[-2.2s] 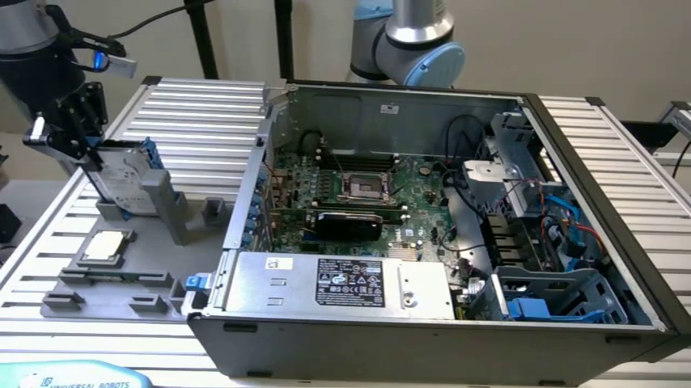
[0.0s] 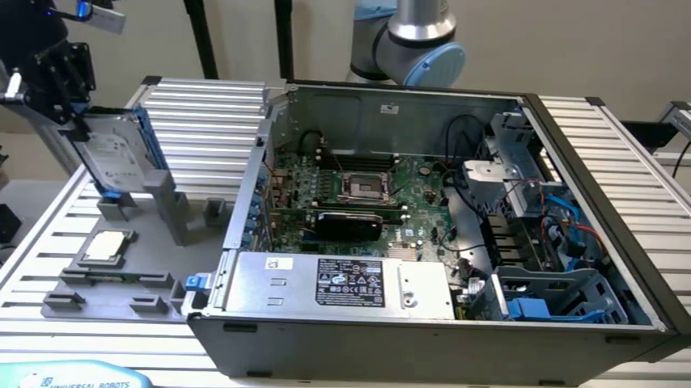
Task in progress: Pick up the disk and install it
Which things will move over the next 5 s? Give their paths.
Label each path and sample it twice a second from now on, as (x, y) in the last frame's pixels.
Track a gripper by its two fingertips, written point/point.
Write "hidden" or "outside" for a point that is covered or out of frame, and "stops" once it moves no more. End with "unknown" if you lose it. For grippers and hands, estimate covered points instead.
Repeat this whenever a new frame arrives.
hard disk in blue caddy: (121, 152) (116, 138) (111, 125) (108, 111) (115, 94) (126, 79) (138, 69) (153, 61) (171, 58) (189, 55) (208, 53)
gripper: (89, 129)/(81, 140) (82, 115)/(74, 126) (76, 100)/(67, 111) (74, 84)/(65, 95) (82, 67)/(72, 78) (93, 49)/(83, 59) (104, 33)/(95, 43) (120, 26)/(111, 35) (138, 23)/(129, 32) (157, 20)/(149, 29) (176, 16)/(169, 26)

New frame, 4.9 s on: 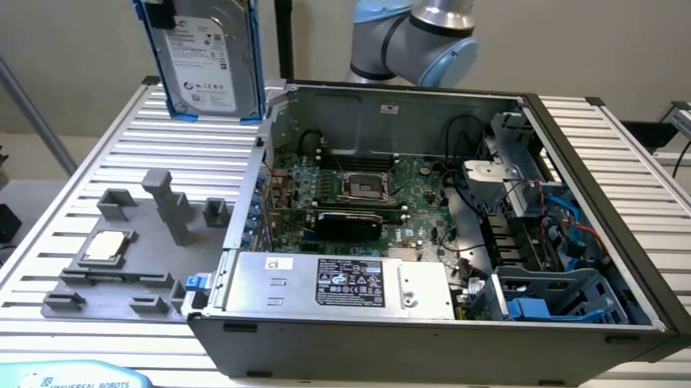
hard disk in blue caddy: (204, 53) (225, 53) (245, 55) (268, 58) (292, 61) (315, 65) (338, 70) (361, 74) (384, 78) (407, 84) (429, 90)
gripper: (172, 17)/(165, 26) (193, 16)/(186, 25) (214, 18)/(209, 28) (237, 21)/(232, 31) (259, 23)/(255, 34) (281, 26)/(279, 37) (304, 30)/(303, 41) (328, 35)/(327, 46) (351, 40)/(352, 51) (374, 46)/(376, 57) (396, 52)/(399, 64)

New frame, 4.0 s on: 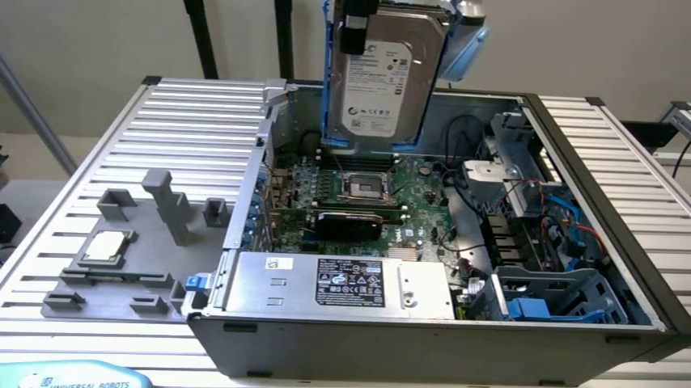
hard disk in blue caddy: (384, 78) (407, 84) (429, 90) (451, 95) (473, 102) (493, 109) (513, 117) (534, 124) (553, 133) (571, 142) (587, 151)
gripper: (351, 40)/(352, 51) (374, 46)/(376, 57) (396, 52)/(399, 64) (418, 58)/(422, 71) (439, 65)/(444, 78) (459, 73)/(465, 86) (479, 80)/(486, 95) (499, 88)/(508, 103) (519, 96)/(529, 112) (540, 105)/(551, 121) (557, 113)/(570, 130)

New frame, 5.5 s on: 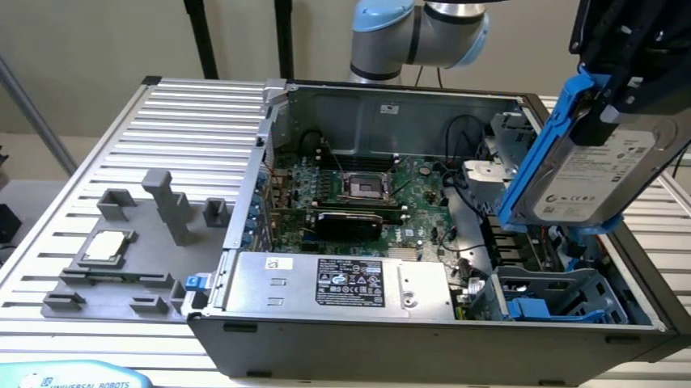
hard disk in blue caddy: (599, 161) (605, 168) (609, 175) (612, 181) (614, 184) (614, 184) (614, 185) (614, 190) (613, 194) (613, 198) (612, 203)
gripper: (571, 120)/(585, 139) (580, 128)/(595, 148) (587, 135)/(602, 156) (590, 141)/(605, 162) (593, 144)/(608, 165) (593, 144)/(609, 165) (593, 144)/(609, 165) (593, 144)/(609, 165) (599, 145)/(614, 166) (599, 153)/(615, 174) (593, 164)/(608, 185)

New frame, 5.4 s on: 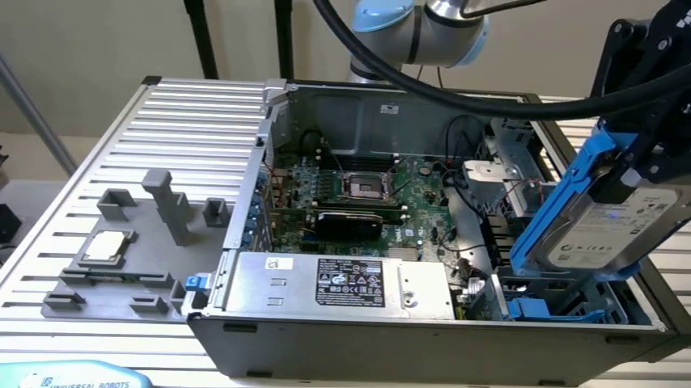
hard disk in blue caddy: (609, 211) (604, 220) (599, 227) (595, 232) (594, 234) (593, 236) (591, 238) (590, 240) (588, 242) (586, 245) (583, 248)
gripper: (590, 173)/(604, 195) (587, 183)/(600, 205) (582, 190)/(595, 212) (578, 194)/(591, 216) (576, 197)/(589, 219) (576, 197)/(589, 219) (575, 198)/(588, 220) (573, 201)/(586, 222) (571, 203)/(584, 224) (569, 205)/(582, 227) (566, 209)/(578, 230)

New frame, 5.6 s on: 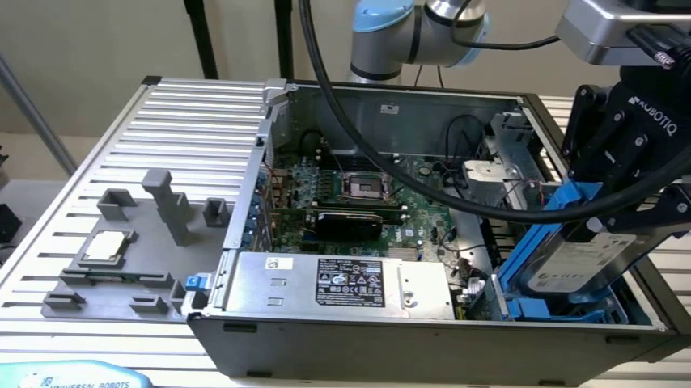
hard disk in blue caddy: (580, 252) (577, 255) (574, 258) (571, 260) (569, 262) (568, 263) (569, 264) (569, 265) (569, 266) (567, 268) (565, 270)
gripper: (562, 213)/(574, 234) (559, 216)/(571, 238) (556, 220)/(567, 241) (553, 223)/(564, 244) (550, 226)/(561, 247) (549, 227)/(560, 248) (551, 227)/(562, 248) (553, 228)/(563, 249) (552, 229)/(563, 250) (550, 231)/(561, 252) (548, 234)/(558, 255)

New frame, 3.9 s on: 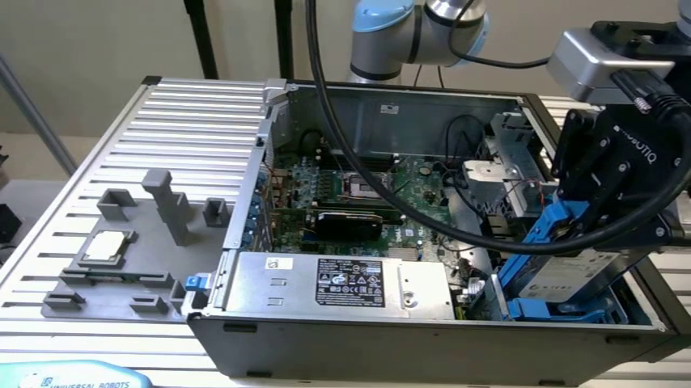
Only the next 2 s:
gripper: (552, 228)/(563, 250) (551, 230)/(561, 251) (548, 233)/(559, 254) (546, 237)/(556, 257) (543, 240)/(553, 261)

